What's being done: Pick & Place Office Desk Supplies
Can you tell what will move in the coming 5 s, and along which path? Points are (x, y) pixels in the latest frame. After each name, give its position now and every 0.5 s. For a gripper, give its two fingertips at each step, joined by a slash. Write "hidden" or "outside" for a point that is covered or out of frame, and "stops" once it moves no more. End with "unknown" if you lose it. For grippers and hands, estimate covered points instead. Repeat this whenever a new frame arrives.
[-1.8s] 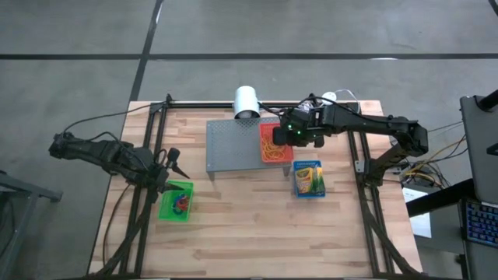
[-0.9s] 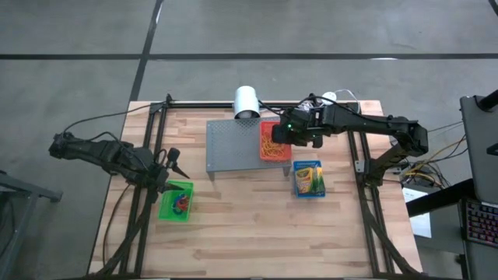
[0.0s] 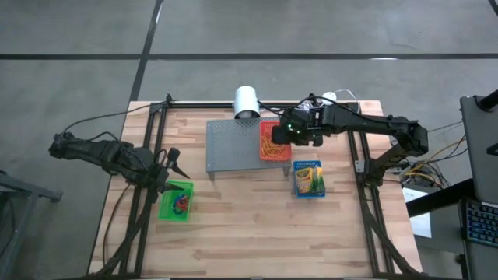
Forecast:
robot's right gripper: (283, 142)/(290, 142) (283, 139)/(290, 138) (288, 133)/(296, 131) (290, 168)/(295, 161) (304, 195)/(307, 187) (305, 208)/(306, 200) (309, 206)/(310, 198) (310, 205)/(310, 198) (308, 199)/(308, 196) stops

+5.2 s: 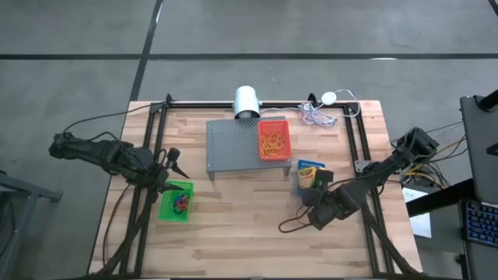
blue basket of crayon boxes: (311, 178) (309, 174) (303, 178) (289, 173) (267, 148) (251, 133) (244, 132) (241, 133) (244, 138) stops
robot's right gripper: (309, 194)/(309, 193) (309, 188)/(309, 188) (302, 195)/(302, 195) (294, 199)/(294, 198) (278, 174)/(278, 174) (252, 149)/(252, 148) (245, 148)/(245, 148) (242, 147)/(242, 147) (242, 152)/(242, 151) (246, 152)/(246, 152) (246, 156)/(246, 156)

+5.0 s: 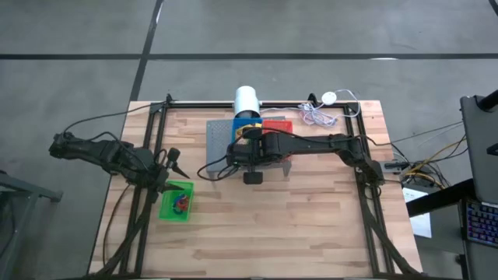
robot's right gripper: (246, 156)/(246, 156) (245, 158)/(245, 156) (246, 157)/(246, 150) (244, 155)/(244, 148) (250, 155)/(250, 148) (252, 157)/(252, 149) (269, 160)/(270, 153) (267, 162)/(269, 155) (280, 160)/(281, 153) stops

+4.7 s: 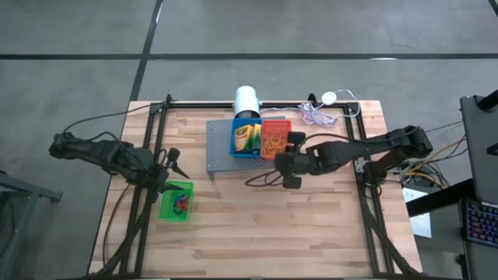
robot's right gripper: (280, 159)/(281, 154) (282, 158)/(282, 156) (284, 157)/(284, 156) (281, 162)/(281, 161) (281, 162)/(281, 158) (284, 159)/(285, 154) (285, 158)/(286, 152) (311, 151)/(312, 146) (318, 155)/(319, 150) (316, 159)/(317, 154) (315, 159)/(316, 155)

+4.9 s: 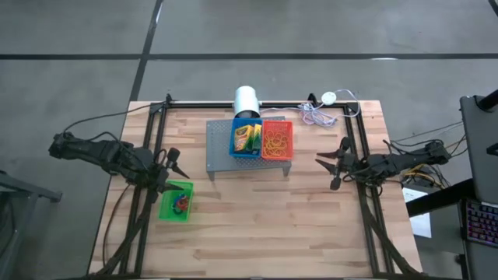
robot's left gripper: (190, 178)/(184, 189) (190, 178)/(184, 189) (189, 178)/(184, 189) (191, 176)/(186, 187) (197, 158)/(195, 172) (197, 154)/(198, 166) (198, 160)/(201, 169) (181, 174)/(186, 180) (180, 180)/(183, 187) stops

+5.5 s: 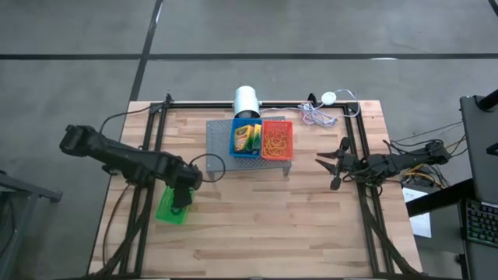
green basket of colorful rings: (175, 204) (175, 205) (175, 205) (181, 208) (187, 210) (191, 210) (194, 201) (198, 170) (200, 152) (202, 142) (206, 135)
robot's left gripper: (185, 183)/(186, 190) (186, 180)/(186, 188) (185, 185)/(186, 192) (185, 189)/(186, 192) (189, 190)/(189, 191) (193, 189)/(193, 190) (196, 179)/(196, 180) (197, 150)/(197, 151) (201, 135)/(201, 136) (207, 119)/(207, 120) (210, 119)/(210, 119)

